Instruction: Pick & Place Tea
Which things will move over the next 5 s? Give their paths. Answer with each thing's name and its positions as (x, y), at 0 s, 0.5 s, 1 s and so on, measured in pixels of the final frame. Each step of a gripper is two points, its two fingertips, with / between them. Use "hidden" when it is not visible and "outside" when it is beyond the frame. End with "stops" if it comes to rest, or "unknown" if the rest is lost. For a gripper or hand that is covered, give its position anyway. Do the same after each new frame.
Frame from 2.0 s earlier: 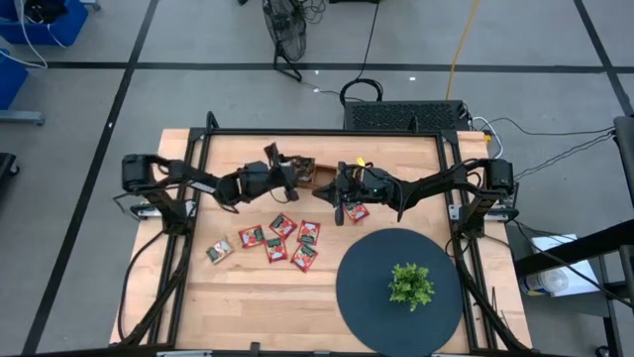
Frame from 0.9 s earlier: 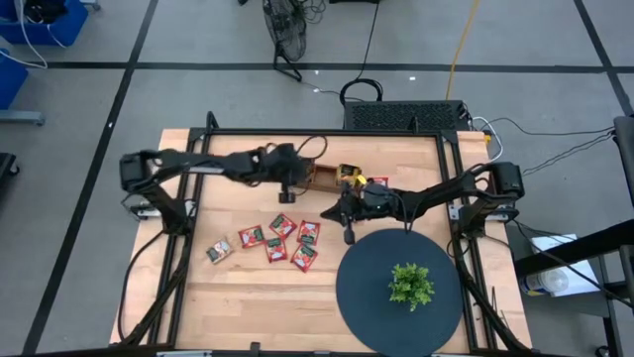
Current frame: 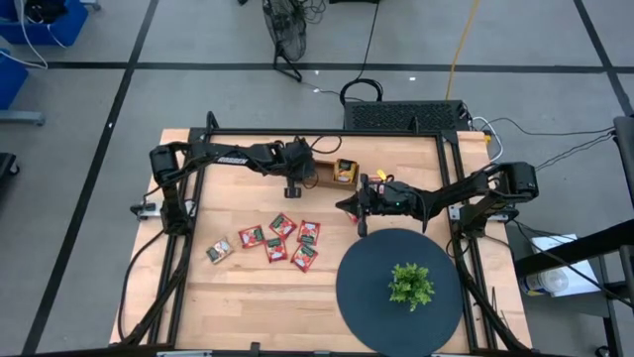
beige tea packet: (219, 250) (219, 250) (219, 250) (219, 250) (219, 250) (219, 250) (219, 250) (219, 250) hidden (292, 201) (294, 206)
robot's left gripper: (303, 178)/(303, 178) (304, 181)/(304, 181) (305, 182)/(305, 182) (305, 174)/(305, 176) (245, 222)/(249, 231) (215, 236)/(227, 250) (215, 245)/(227, 257) (233, 252)/(237, 257) (279, 227)/(279, 228) (295, 202)/(294, 202) (300, 211)/(299, 211)
robot's right gripper: (334, 203)/(334, 203) (334, 203)/(334, 203) (334, 202)/(334, 202) (334, 202)/(334, 202) (333, 207)/(333, 207) (335, 220)/(335, 220) (334, 220)/(334, 220) (334, 219)/(334, 219) (326, 216)/(326, 216) (316, 200)/(314, 193) (304, 209)/(300, 200)

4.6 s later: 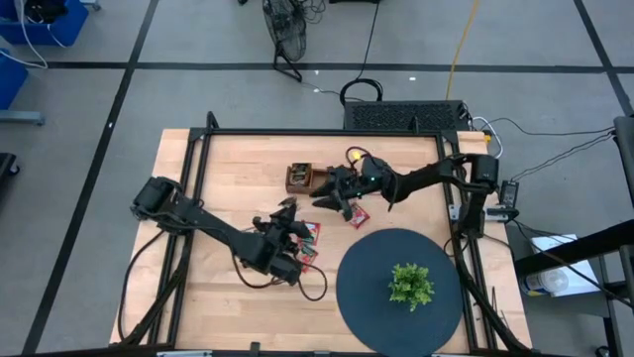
beige tea packet: (292, 201) (294, 207) (295, 211) (295, 209) (294, 201) (300, 187) (302, 194) (304, 201) (306, 208) (305, 209) (305, 198)
robot's left gripper: (296, 203)/(295, 203) (301, 212)/(300, 212) (303, 214)/(303, 214) (304, 214)/(302, 214) (302, 217)/(302, 219) (287, 202)/(291, 210) (278, 193)/(286, 206) (296, 190)/(299, 202) (303, 198)/(305, 208) (305, 207)/(305, 208) (299, 192)/(299, 192)
robot's right gripper: (312, 202)/(310, 195) (304, 210)/(300, 202) (298, 219)/(294, 211) (297, 216)/(296, 214) (297, 191)/(297, 191) (298, 184)/(298, 183) (306, 191)/(306, 191) (304, 203)/(304, 203) stops

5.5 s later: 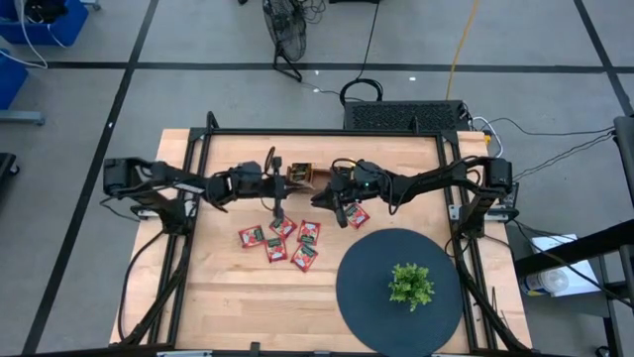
beige tea packet: (305, 184) (303, 181) (300, 177) (298, 176) stops
robot's left gripper: (306, 187)/(306, 187) (303, 184)/(303, 184) (299, 180)/(299, 181) (298, 183)/(298, 183) (300, 179)/(300, 183) (299, 173)/(302, 183) (298, 170)/(302, 182) stops
robot's right gripper: (310, 203)/(310, 200) (311, 204)/(311, 201) (311, 204)/(311, 201) (311, 204)/(311, 202) (311, 204)/(311, 202) (313, 206)/(313, 203) (330, 202)/(330, 199) (372, 181)/(377, 170) (374, 195)/(377, 184) (382, 193)/(384, 187) (383, 205)/(387, 190)

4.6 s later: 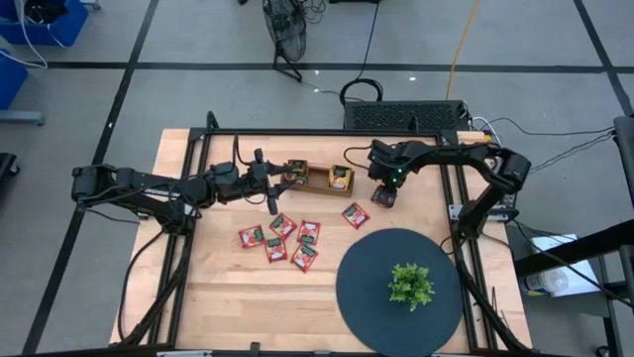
red tea packet: hidden hidden (373, 197) (354, 194) (320, 183) (308, 175) (308, 176) (312, 175) stops
robot's right gripper: (382, 194)/(384, 188) (384, 205)/(388, 189) (381, 210)/(383, 203) (372, 199)/(372, 199) (315, 176)/(315, 176) (310, 172)/(311, 171) (310, 173)/(313, 167) (310, 172)/(314, 163) (315, 170)/(319, 160) (316, 174)/(316, 164) (314, 173)/(314, 163)

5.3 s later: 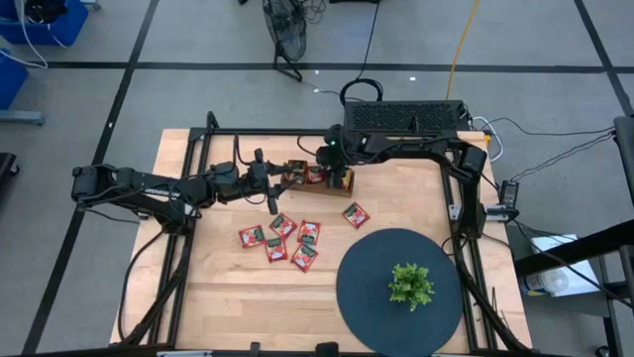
robot's right gripper: (317, 171)/(318, 161) (316, 172)/(316, 166) (316, 169)/(316, 169) (320, 163)/(320, 163) (322, 165)/(322, 165) (319, 163)/(321, 158) (340, 210)/(342, 201) (358, 221)/(365, 208) (358, 227)/(366, 218) (368, 222)/(370, 219) (354, 216)/(354, 216)

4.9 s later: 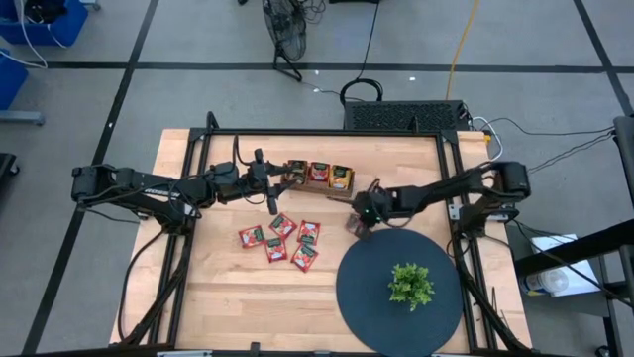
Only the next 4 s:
red tea packet: (355, 220) (329, 206) (316, 179) stops
robot's right gripper: (356, 217)/(356, 217) (333, 200)/(333, 200) (320, 176)/(320, 176) (323, 168)/(323, 168) (322, 166)/(322, 166) (321, 167)/(322, 165) (316, 172)/(321, 163) (313, 166)/(317, 158) (311, 169)/(311, 167)

